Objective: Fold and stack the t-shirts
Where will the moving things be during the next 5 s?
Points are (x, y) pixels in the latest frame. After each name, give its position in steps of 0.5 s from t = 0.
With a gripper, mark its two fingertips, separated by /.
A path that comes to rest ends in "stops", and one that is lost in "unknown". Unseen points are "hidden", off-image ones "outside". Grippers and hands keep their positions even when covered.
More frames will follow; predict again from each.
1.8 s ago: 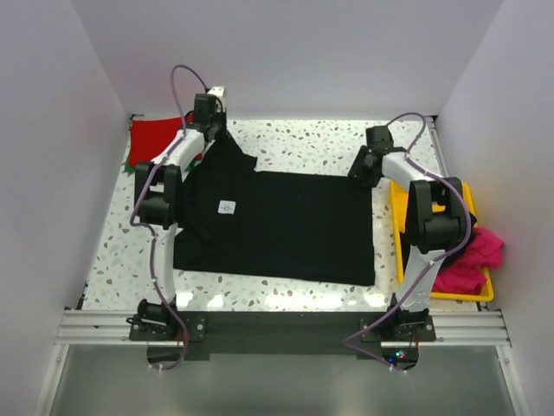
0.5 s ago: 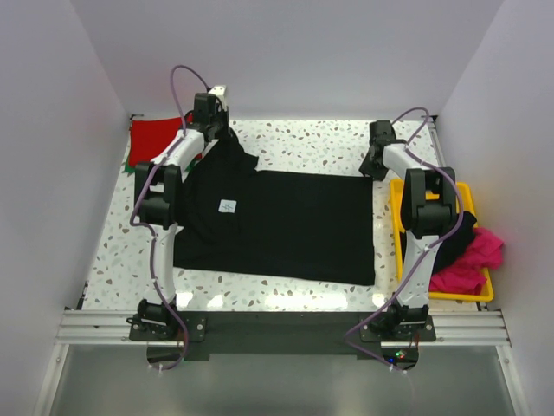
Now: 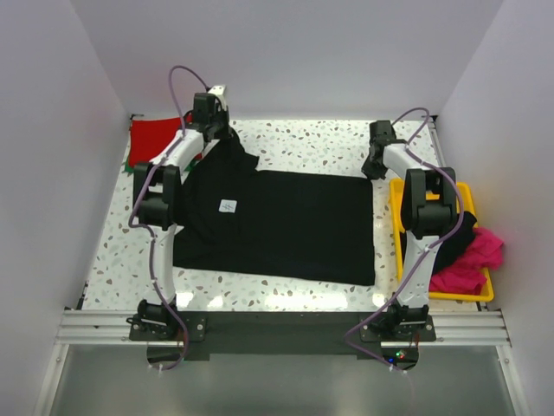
black t-shirt: (271, 217) (269, 216) (268, 226) (267, 232) (266, 236) stops
robot's left gripper: (232, 130)/(232, 130) (226, 129)/(226, 129) (211, 166)/(211, 166) (201, 182)/(201, 182) (192, 188)/(192, 188) (190, 199)/(190, 199) (189, 204)/(189, 204) (190, 212)/(190, 212) (192, 217)/(192, 217) stops
robot's right gripper: (371, 176)/(371, 176) (376, 174)/(376, 174) (378, 194)/(378, 194) (377, 207)/(377, 207) (379, 220)/(379, 220) (377, 227)/(377, 227) (374, 236)/(374, 236) (373, 238)/(375, 239) (367, 236)/(373, 240) (362, 244)/(371, 249) (362, 252)/(370, 258)

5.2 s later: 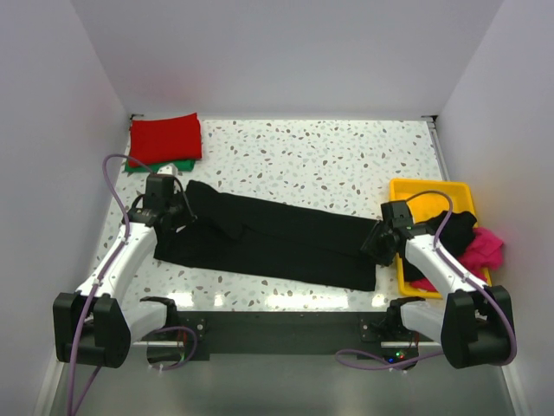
black t-shirt: (266, 238) (266, 238) (266, 238) (266, 238) (266, 235) (265, 231) (265, 226) (265, 229) (266, 232) (266, 236) (266, 237)
robot's left gripper: (194, 217)/(194, 217) (194, 217)/(194, 217) (195, 217)/(195, 217) (194, 216)/(194, 216) (195, 207)/(195, 207) (196, 169)/(196, 169) (195, 147)/(195, 147) (194, 157)/(194, 157) (193, 173)/(193, 173) (191, 191)/(191, 191) (190, 202)/(190, 202)
robot's right gripper: (362, 253)/(371, 259) (362, 255)/(371, 261) (363, 257)/(373, 263) (367, 259)/(369, 260) (369, 247)/(369, 247) (369, 219)/(370, 219) (377, 201)/(377, 201) (377, 197)/(377, 197) (377, 192)/(378, 193) (375, 218)/(375, 218) (372, 235)/(372, 235)

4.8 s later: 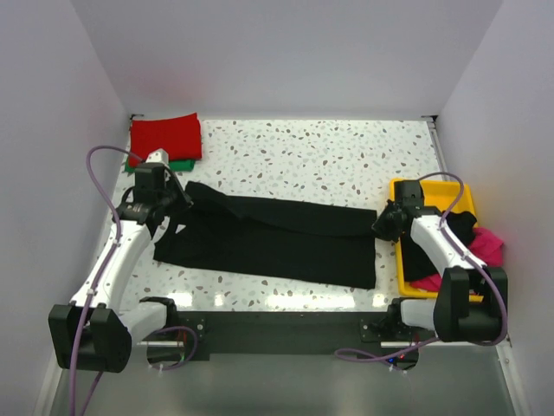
black t-shirt: (266, 237) (266, 238) (266, 238) (266, 239) (266, 239) (268, 237) (273, 229) (277, 213) (267, 207) stops
robot's left gripper: (191, 201)/(191, 201) (187, 202)/(187, 202) (185, 208)/(185, 208) (189, 228)/(193, 225) (188, 219)/(192, 215) (211, 226)/(211, 225) (228, 194)/(229, 194) (262, 154)/(268, 151) (271, 149)/(284, 144) (249, 143)/(259, 137) (218, 235)/(224, 232)
robot's right gripper: (372, 233)/(372, 233) (372, 236)/(373, 237) (373, 243)/(373, 243) (371, 243)/(376, 247) (354, 226)/(364, 230) (339, 229)/(350, 232) (334, 235)/(344, 238) (295, 265)/(304, 267) (270, 268)/(280, 268) (293, 262)/(303, 261) (306, 266)/(311, 265)

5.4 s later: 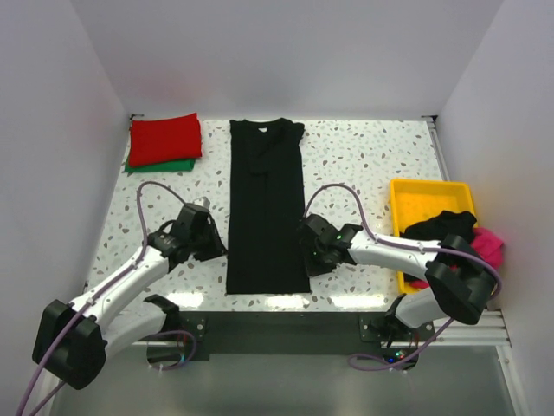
black t-shirt: (267, 207) (267, 207) (267, 207) (267, 207) (267, 207) (267, 207) (267, 207) (268, 206) (268, 199) (268, 184) (267, 176)
robot's left gripper: (222, 253)/(227, 251) (232, 259)/(233, 259) (236, 281)/(236, 281) (229, 286)/(234, 284) (224, 292)/(231, 290) (223, 292)/(229, 290) (227, 291)/(228, 291) (228, 289)/(228, 289) (230, 257)/(230, 257) (239, 206)/(239, 206) (234, 186)/(234, 186)
robot's right gripper: (307, 274)/(311, 274) (301, 266)/(305, 266) (306, 280)/(310, 279) (309, 285)/(314, 285) (308, 291)/(314, 290) (308, 293)/(313, 292) (308, 294)/(312, 294) (313, 293)/(313, 293) (309, 267)/(309, 267) (298, 210)/(298, 210) (303, 187)/(303, 187)

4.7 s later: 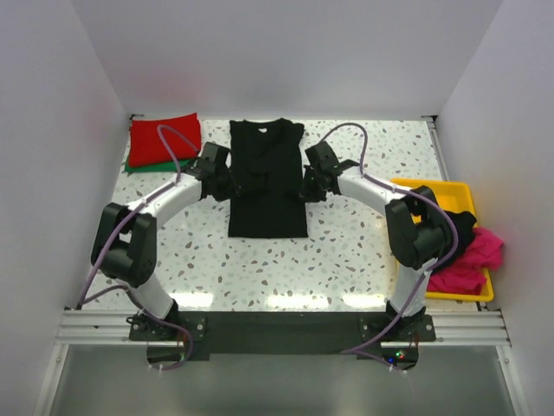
black t-shirt: (267, 179) (267, 175) (268, 173) (270, 172) (270, 172) (269, 174) (269, 185) (271, 197) stops
robot's left gripper: (237, 194)/(237, 194) (233, 181)/(233, 181) (234, 175)/(235, 175) (230, 173)/(237, 168) (256, 207)/(256, 207) (252, 218)/(252, 218) (251, 229)/(251, 229) (247, 251)/(247, 251) (246, 225)/(246, 225) (242, 213)/(242, 213) (243, 202)/(243, 202)
robot's right gripper: (301, 200)/(301, 200) (303, 181)/(303, 181) (304, 175)/(304, 175) (302, 163)/(315, 166) (291, 200)/(304, 201) (299, 214)/(310, 215) (300, 223)/(311, 224) (304, 250)/(315, 250) (314, 213)/(322, 215) (310, 200)/(314, 201) (308, 199)/(312, 199)

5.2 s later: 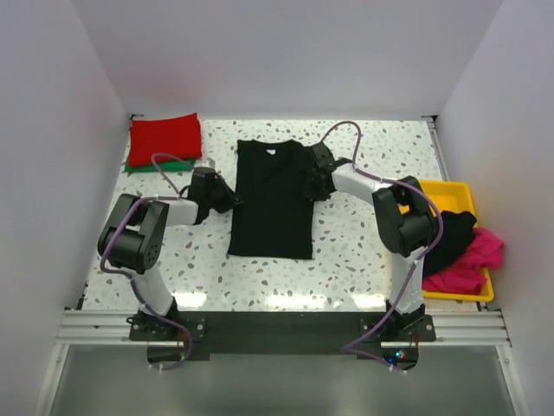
black t-shirt: (273, 199) (273, 199) (273, 199) (273, 199) (273, 199) (273, 199) (273, 199) (273, 199) (273, 201) (276, 209) (282, 213)
robot's left gripper: (242, 200)/(242, 200) (241, 198)/(242, 198) (233, 200)/(236, 197) (226, 245)/(233, 241) (227, 255)/(235, 250) (227, 254)/(232, 251) (229, 253)/(230, 253) (231, 253)/(232, 252) (233, 254)/(233, 254) (235, 265)/(236, 264) (239, 262)/(240, 262)
robot's right gripper: (309, 198)/(313, 199) (314, 195)/(318, 196) (319, 189)/(324, 191) (305, 240)/(310, 241) (307, 260)/(313, 261) (308, 260)/(314, 262) (307, 255)/(316, 258) (306, 255)/(314, 258) (310, 257)/(311, 257) (319, 261)/(319, 261) (328, 266)/(328, 266)

